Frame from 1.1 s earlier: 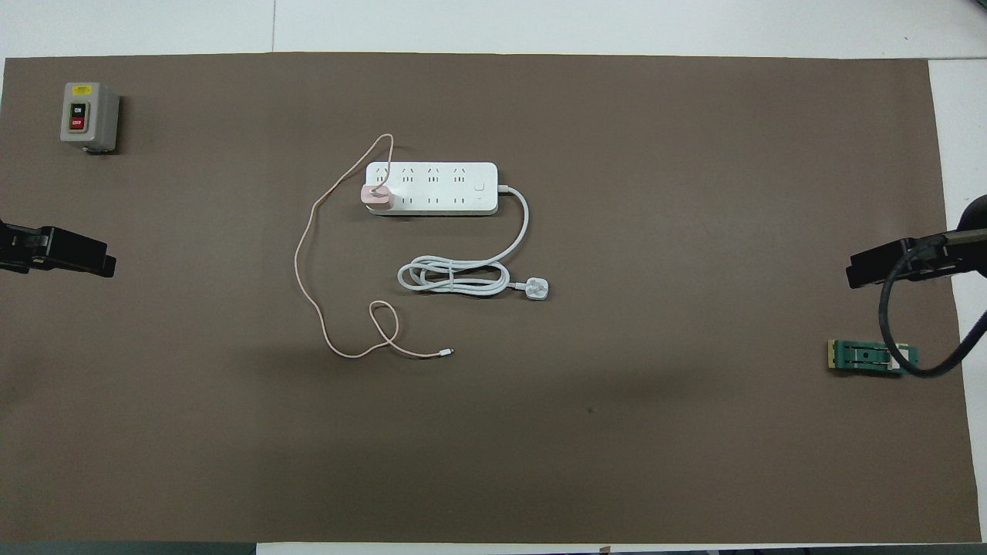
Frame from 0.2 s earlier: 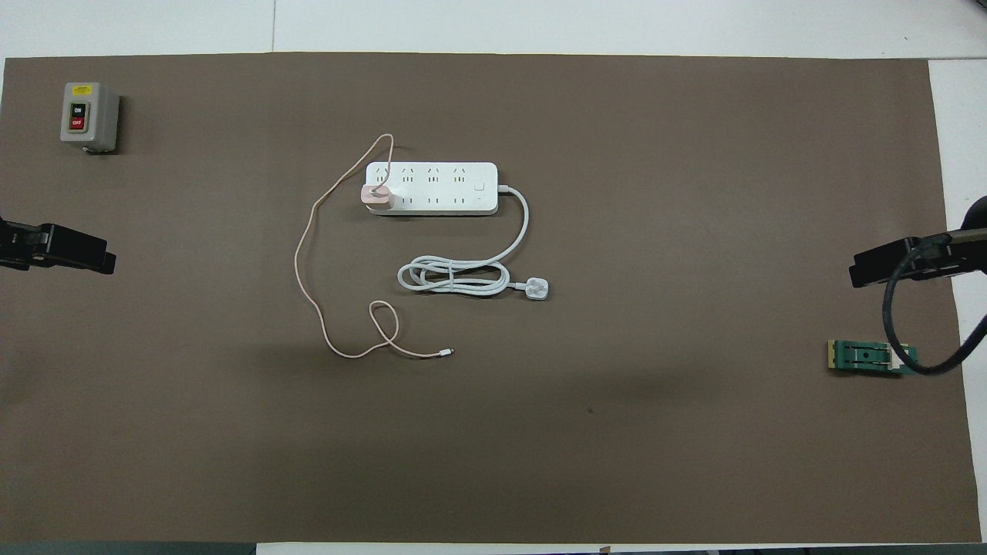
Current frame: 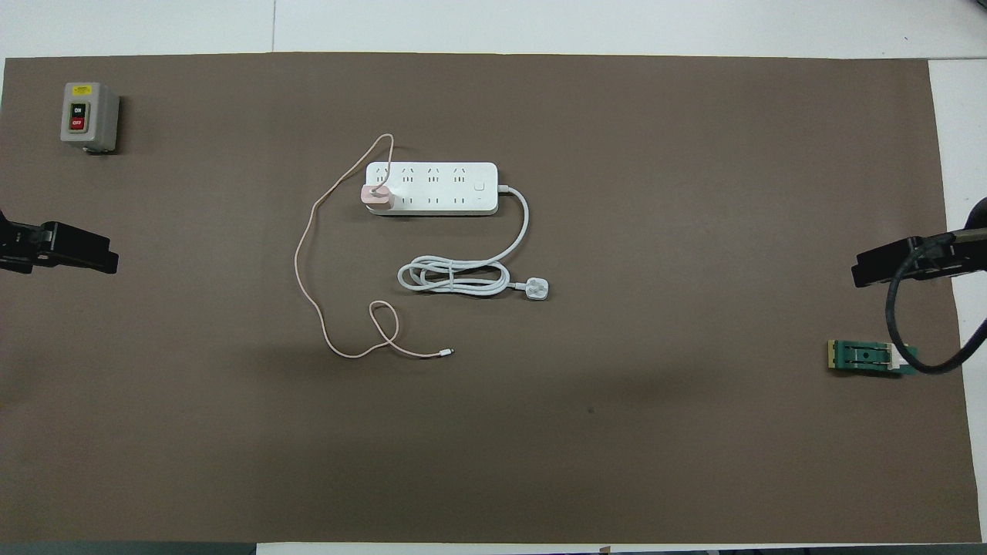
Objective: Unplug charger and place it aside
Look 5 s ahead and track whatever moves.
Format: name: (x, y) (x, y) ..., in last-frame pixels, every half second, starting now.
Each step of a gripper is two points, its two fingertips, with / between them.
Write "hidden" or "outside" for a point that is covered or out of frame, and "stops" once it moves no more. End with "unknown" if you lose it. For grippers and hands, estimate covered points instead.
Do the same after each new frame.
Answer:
robot's left gripper: (108, 263)/(28, 263) (115, 257)/(35, 270) (180, 200)/(110, 232) (171, 152)/(114, 201) (168, 122)/(114, 175) (197, 119)/(175, 186) (309, 154)/(304, 212) (361, 169)/(358, 223) (375, 171)/(372, 222) (380, 188)/(379, 206) (379, 188)/(378, 206)
robot's right gripper: (948, 266)/(861, 276) (932, 266)/(847, 276) (783, 271)/(707, 254) (617, 261)/(567, 218) (517, 242)/(492, 191) (477, 214)/(469, 161) (456, 221)/(449, 170) (462, 218)/(453, 167) (471, 213)/(461, 163) stops

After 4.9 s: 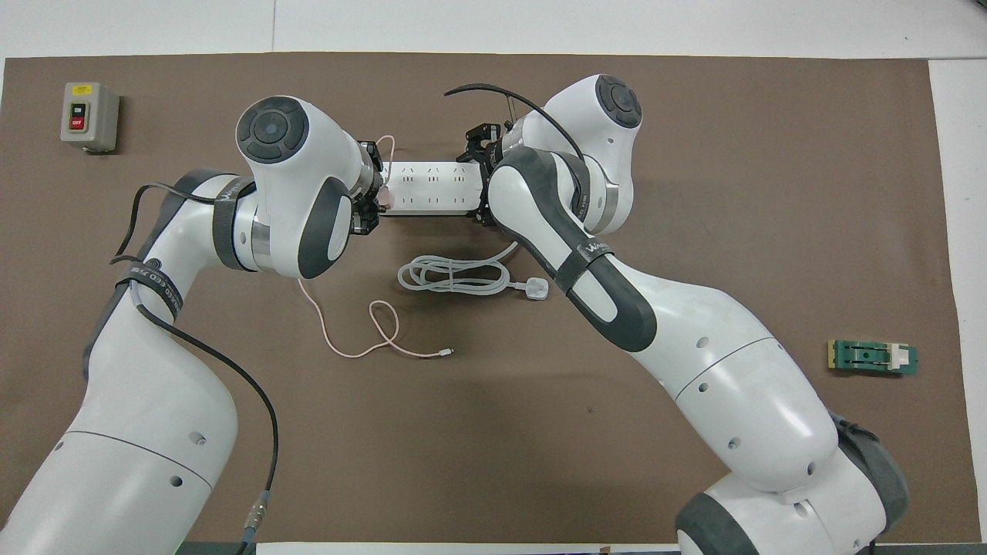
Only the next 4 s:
pink charger with cable: (376, 196) (328, 179) (129, 187) (141, 236) (153, 282) stops
robot's left gripper: (380, 188)/(378, 206) (335, 169)/(333, 188) (119, 180)/(108, 199) (114, 205)/(97, 228) (101, 203)/(44, 242) (66, 234)/outside (65, 260)/outside (62, 266)/outside (85, 260)/(4, 264)
robot's right gripper: (471, 212)/(462, 163) (471, 212)/(461, 163) (471, 211)/(461, 161) (505, 188)/(490, 130) (609, 171)/(580, 106) (744, 172)/(688, 120) (848, 159)/(768, 148) (957, 216)/(874, 232) (969, 271)/(885, 284)

